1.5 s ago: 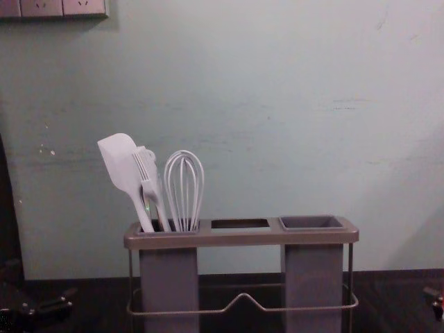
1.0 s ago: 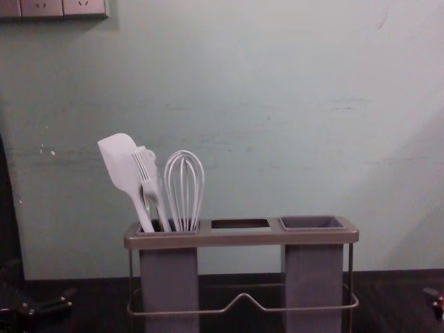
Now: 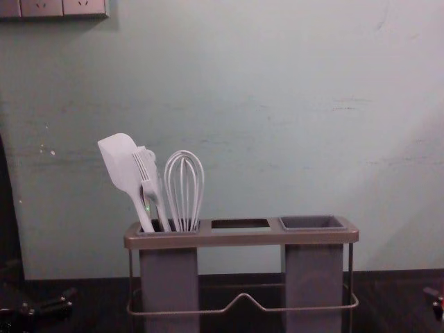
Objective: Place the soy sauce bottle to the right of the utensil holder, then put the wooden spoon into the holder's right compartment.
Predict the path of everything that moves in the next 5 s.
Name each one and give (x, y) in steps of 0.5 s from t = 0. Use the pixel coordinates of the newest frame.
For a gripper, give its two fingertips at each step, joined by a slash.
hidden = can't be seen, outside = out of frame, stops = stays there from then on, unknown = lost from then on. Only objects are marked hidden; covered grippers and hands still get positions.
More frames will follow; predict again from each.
robot's right gripper: (430, 297)/outside (430, 297)/outside (430, 297)/outside (430, 297)/outside (430, 297)/outside (439, 297)/outside outside outside outside (441, 332)/outside (425, 321)/outside

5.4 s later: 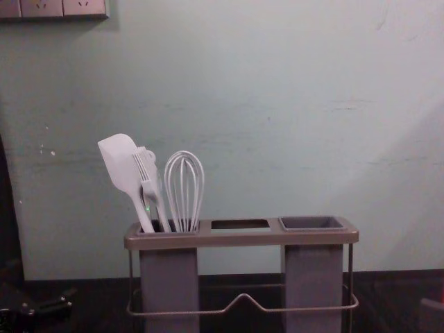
soy sauce bottle with red cap: (443, 318) (443, 311) (443, 316) (437, 301) (418, 290) (398, 290) (382, 289) (376, 289) stops
robot's right gripper: (424, 317)/outside (431, 309)/(442, 291) outside (432, 232)/outside (405, 224)/(423, 219) (382, 224)/(399, 220) (367, 223)/(389, 218) (374, 194)/(418, 183) (369, 192)/(418, 168) outside/(367, 311) outside

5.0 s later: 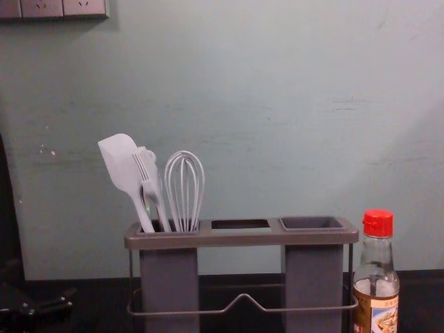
robot's right gripper: outside outside outside outside outside outside outside outside outside outside (306, 321)/(358, 276)

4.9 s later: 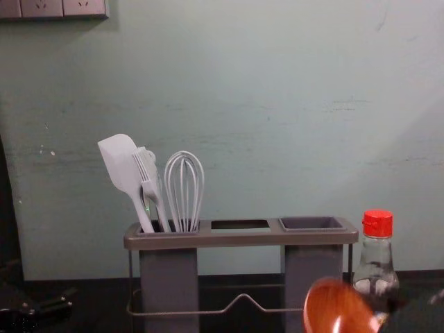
wooden spoon: (343, 325) (397, 256) (440, 202) (437, 203) (421, 189) (361, 146) (317, 106) (297, 97) (295, 170) (296, 228) (296, 230)
robot's right gripper: outside/(349, 307) (358, 218)/(422, 186) (394, 199)/outside (394, 196)/outside (365, 171)/(428, 147) (292, 85)/(346, 75) (274, 34)/(320, 40) (256, 28)/(296, 33) (273, 107)/(311, 108) (284, 101)/(330, 107) (336, 64)/(388, 72)

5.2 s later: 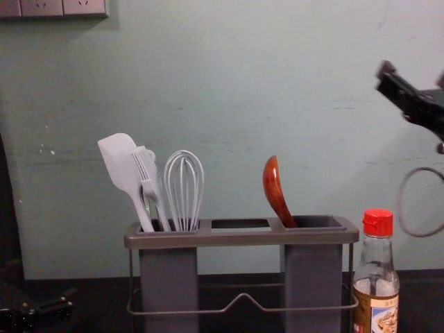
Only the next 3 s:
robot's right gripper: (382, 71)/(441, 77) (438, 145)/outside (418, 230)/outside (418, 251)/outside (426, 250)/outside stops

